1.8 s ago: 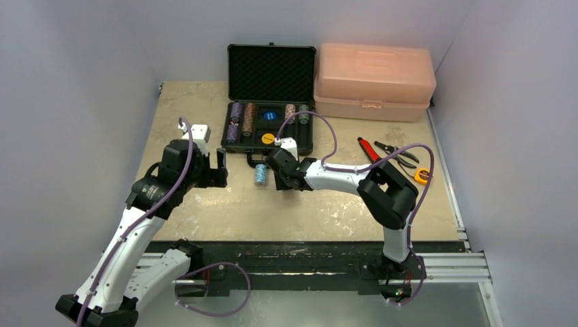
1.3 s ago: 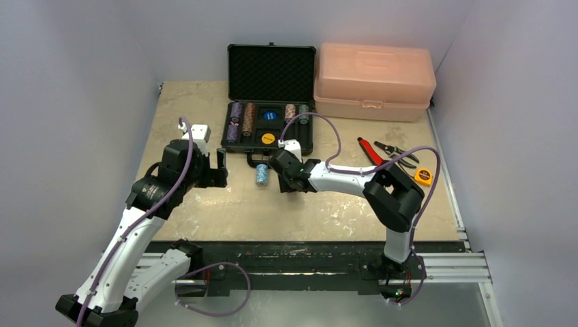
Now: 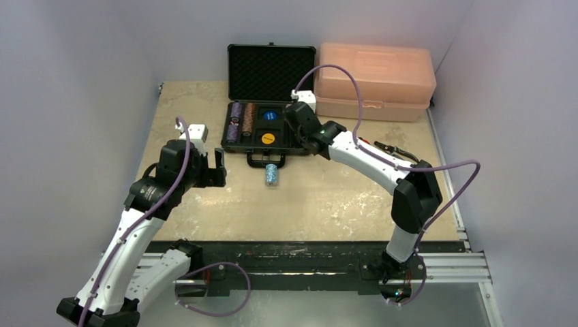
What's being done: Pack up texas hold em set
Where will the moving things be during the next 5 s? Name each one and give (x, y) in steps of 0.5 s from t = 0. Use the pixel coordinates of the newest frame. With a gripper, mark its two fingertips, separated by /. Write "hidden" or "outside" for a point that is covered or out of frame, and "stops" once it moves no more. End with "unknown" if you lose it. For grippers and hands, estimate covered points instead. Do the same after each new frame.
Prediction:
robot's right gripper: (292, 137)/(303, 137) (297, 127)/(307, 127) (299, 135)/(309, 135) (301, 128)/(311, 129) (300, 133)/(310, 134) (300, 132)/(310, 134) (295, 124)/(312, 127) (300, 127)/(312, 129) (301, 135)/(307, 136) (301, 138)/(305, 139) (302, 140)/(304, 140)

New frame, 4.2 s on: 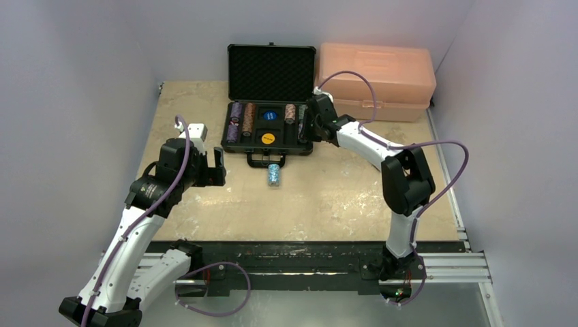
robot's left gripper: (197, 171)/(225, 172) (197, 171)/(225, 172) (197, 171)/(225, 172) (197, 171)/(225, 172) (197, 171)/(225, 172) (197, 171)/(225, 172) (195, 171)/(224, 172) (192, 171)/(221, 170) (211, 173)/(237, 171) (241, 188)/(265, 190) (252, 201)/(273, 203)
robot's right gripper: (301, 135)/(306, 136) (302, 139)/(305, 139) (301, 139)/(303, 139) (300, 136)/(302, 136) (299, 132)/(301, 133) (298, 113)/(310, 115) (315, 106)/(341, 109) (331, 115)/(358, 117) (337, 113)/(365, 116) stops

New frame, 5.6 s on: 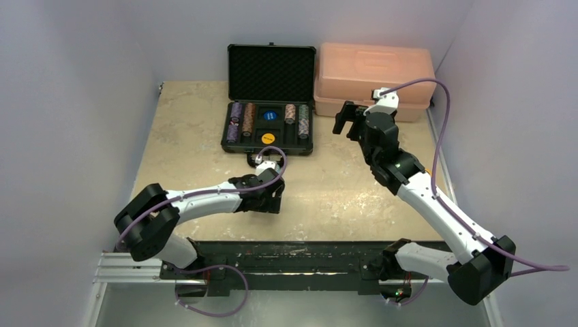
robot's left gripper: (256, 205)/(275, 207) (266, 189)/(284, 191) (263, 187)/(279, 188) (266, 187)/(277, 188) (266, 185)/(278, 186) (267, 184)/(280, 185) (269, 178)/(281, 178) (269, 180)/(278, 180) (264, 184)/(273, 185) (252, 183)/(262, 184) (225, 182)/(235, 183)
robot's right gripper: (339, 114)/(366, 118) (338, 115)/(366, 119) (337, 117)/(364, 120) (335, 118)/(363, 122) (335, 118)/(363, 122) (335, 118)/(362, 122) (334, 119)/(362, 122) (334, 119)/(361, 123) (334, 119)/(361, 123) (327, 125)/(353, 127) (308, 135)/(331, 136)

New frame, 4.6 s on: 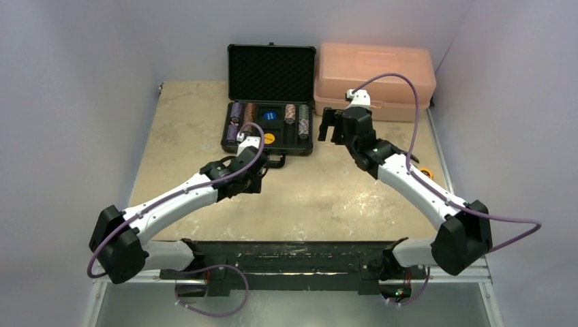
black poker case: (269, 102) (269, 102) (269, 102) (269, 102) (271, 107) (272, 116) (271, 125) (271, 137) (271, 142) stops
light blue chip stack: hidden hidden hidden hidden hidden hidden hidden (262, 169) (280, 177) (284, 177) (286, 176)
grey chip stack: (303, 128) (303, 128) (303, 128) (303, 128) (305, 133) (306, 144) (304, 154) (304, 167) (304, 174) stops
robot's left gripper: (246, 184)/(256, 185) (215, 182)/(226, 183) (210, 187)/(220, 190) (209, 187)/(220, 190) (210, 187)/(220, 189) (210, 187)/(221, 189) (217, 188)/(227, 189) (252, 183)/(262, 185) (277, 182)/(286, 183) (282, 182)/(291, 183) (283, 180)/(292, 181)
robot's right gripper: (321, 126)/(347, 128) (305, 138)/(327, 139) (305, 140)/(320, 142) (308, 143)/(313, 143) (312, 147)/(313, 147) (314, 158)/(314, 158) (310, 172)/(310, 172) (310, 187)/(311, 187) (310, 193)/(310, 193) (308, 195)/(312, 194) (309, 203)/(320, 202)

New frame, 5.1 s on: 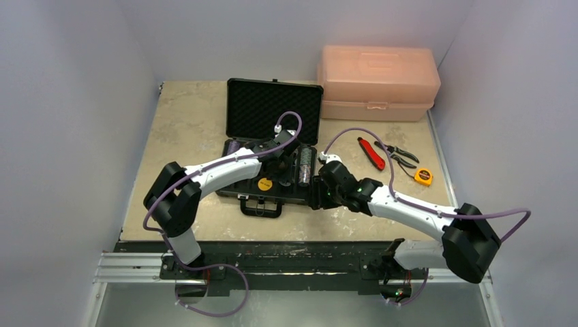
robot's left gripper: (282, 179)/(292, 180) (283, 177)/(292, 178) (283, 175)/(297, 176) (274, 167)/(297, 169) (234, 182)/(261, 184) (199, 176)/(228, 182) (204, 180)/(232, 187) stops
robot's right gripper: (309, 204)/(321, 202) (310, 204)/(323, 202) (310, 204)/(323, 202) (310, 203)/(323, 201) (307, 194)/(324, 191) (299, 169)/(318, 165) (312, 133)/(332, 132) (309, 97)/(330, 98) (311, 78)/(332, 84) (313, 82)/(331, 93) (310, 81)/(323, 91)

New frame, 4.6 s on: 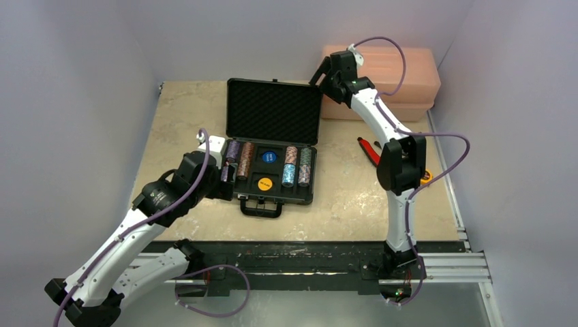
black poker case: (271, 144) (271, 144) (270, 144) (270, 145) (269, 147) (268, 150) (256, 162) (249, 168) stops
grey chip stack: (304, 175) (304, 175) (304, 175) (304, 175) (304, 175) (304, 175) (294, 170) hidden hidden hidden hidden
robot's left gripper: (206, 179)/(232, 184) (206, 178)/(232, 184) (206, 178)/(232, 184) (205, 178)/(231, 183) (205, 179)/(231, 184) (205, 179)/(231, 184) (205, 179)/(231, 184) (210, 178)/(234, 185) (209, 177)/(235, 184) (190, 174)/(217, 169) (193, 184)/(212, 168)
robot's right gripper: (312, 81)/(328, 93) (311, 82)/(322, 90) (311, 83)/(322, 90) (310, 88)/(322, 93) (309, 92)/(321, 98) (307, 102)/(319, 106) (299, 113)/(311, 117) (275, 166)/(286, 167) (279, 167)/(293, 168) (284, 158)/(304, 159) (285, 169)/(304, 170)

